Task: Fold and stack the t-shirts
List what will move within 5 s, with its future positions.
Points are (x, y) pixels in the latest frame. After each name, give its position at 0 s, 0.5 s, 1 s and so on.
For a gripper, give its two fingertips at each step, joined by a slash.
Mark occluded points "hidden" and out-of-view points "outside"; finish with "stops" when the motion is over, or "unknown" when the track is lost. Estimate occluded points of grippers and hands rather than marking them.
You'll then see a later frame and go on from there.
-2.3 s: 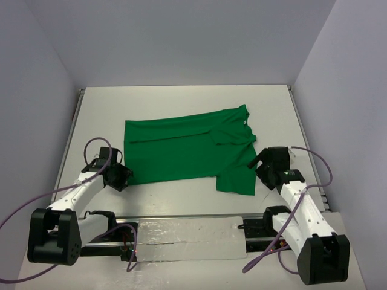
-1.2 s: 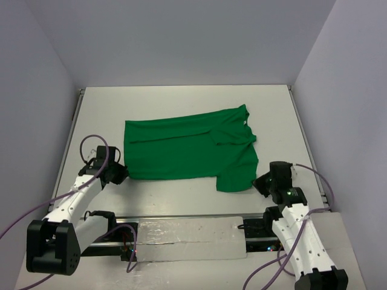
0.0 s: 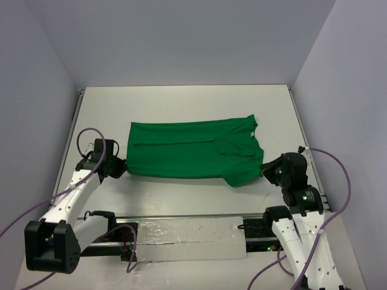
green t-shirt: (198, 150) (198, 144) (197, 143) stops
robot's left gripper: (126, 167)/(126, 167) (129, 152)/(129, 152) (129, 152)/(137, 139) (120, 137)/(128, 123) (118, 142)/(127, 128) (120, 145)/(130, 132) stops
robot's right gripper: (261, 166)/(262, 166) (257, 145)/(258, 145) (244, 121)/(254, 130) (236, 139)/(247, 148) (233, 148)/(241, 155) (236, 149)/(236, 149) (231, 136)/(231, 136) (231, 141)/(237, 146) (233, 138)/(236, 140) (233, 139)/(234, 140) (226, 130)/(226, 130)

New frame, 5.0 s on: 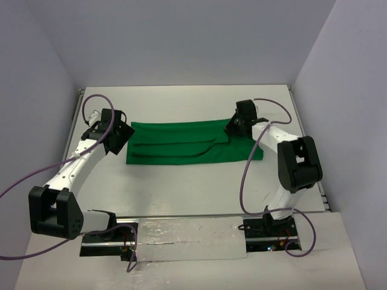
green t-shirt: (195, 142) (195, 142) (195, 142) (195, 142) (195, 142) (195, 141) (195, 141) (195, 141) (195, 141) (195, 141) (187, 140)
robot's left gripper: (121, 146)/(131, 134) (122, 148)/(132, 135) (128, 149)/(137, 140) (131, 159)/(137, 154) (137, 154)/(137, 154) (139, 139)/(139, 139) (127, 152)/(136, 141) (128, 164)/(137, 155) (129, 154)/(138, 145) (146, 134)/(156, 128) (140, 148)/(149, 142)
robot's right gripper: (224, 129)/(225, 129) (211, 119)/(222, 127) (215, 132)/(223, 137) (216, 141)/(223, 144) (219, 143)/(227, 147) (220, 144)/(229, 149) (199, 156)/(201, 156) (194, 153)/(194, 153) (196, 133)/(197, 133) (248, 157)/(254, 164) (238, 129)/(243, 137)

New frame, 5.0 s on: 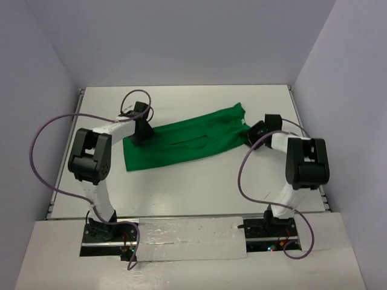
green t-shirt: (187, 140) (188, 150) (188, 150) (188, 150) (188, 150) (188, 150) (184, 148) (178, 141) (178, 139) (178, 139) (186, 142)
robot's left gripper: (140, 145)/(150, 139) (159, 166)/(171, 158) (131, 134)/(143, 124) (162, 116)/(177, 110) (174, 113)/(188, 113) (186, 116)/(197, 116) (193, 116)/(202, 115) (175, 106)/(182, 103) (167, 98)/(177, 93) (143, 112)/(154, 105) (152, 190)/(160, 186)
robot's right gripper: (240, 134)/(245, 142) (224, 107)/(235, 119) (208, 155)/(216, 160) (216, 150)/(227, 158) (229, 146)/(241, 154) (228, 153)/(238, 160) (215, 165)/(221, 170) (203, 141)/(207, 145) (199, 157)/(210, 164) (187, 185)/(187, 185) (206, 185)/(210, 187)

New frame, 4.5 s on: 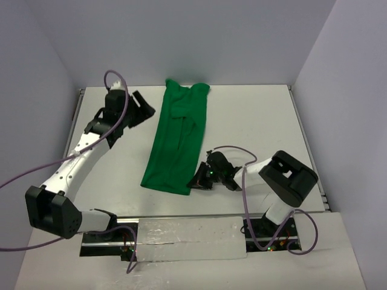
green t-shirt: (178, 139) (187, 143) (187, 143) (187, 143) (187, 141) (187, 125) stops
robot's left gripper: (142, 117)/(154, 110) (153, 195)/(161, 190) (162, 200)/(168, 195) (160, 197)/(167, 190) (161, 191)/(161, 191) (164, 147)/(164, 147) (168, 123)/(168, 123) (151, 124)/(163, 117) (164, 158)/(173, 150) (171, 154)/(176, 149) (173, 149)/(173, 149)
robot's right gripper: (188, 185)/(188, 185) (206, 184)/(210, 187) (206, 186)/(212, 190) (205, 191)/(211, 193) (212, 190)/(212, 190) (211, 143)/(211, 143) (205, 124)/(206, 124) (205, 119)/(220, 126) (211, 152)/(222, 161) (206, 145)/(212, 152) (209, 146)/(210, 146)

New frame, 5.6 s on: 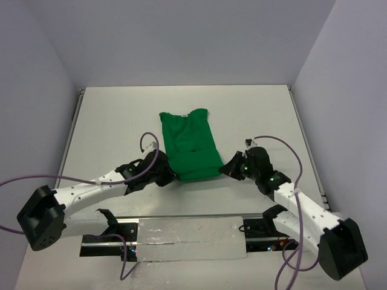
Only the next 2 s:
green t-shirt: (190, 147) (190, 139) (189, 135) stops
robot's left gripper: (178, 176)/(178, 176) (171, 140)/(171, 140) (163, 111)/(175, 102) (148, 112)/(162, 103) (137, 142)/(153, 135)
robot's right gripper: (220, 169)/(220, 169) (216, 139)/(216, 139) (197, 104)/(209, 110) (208, 119)/(222, 126) (235, 131)/(253, 138)

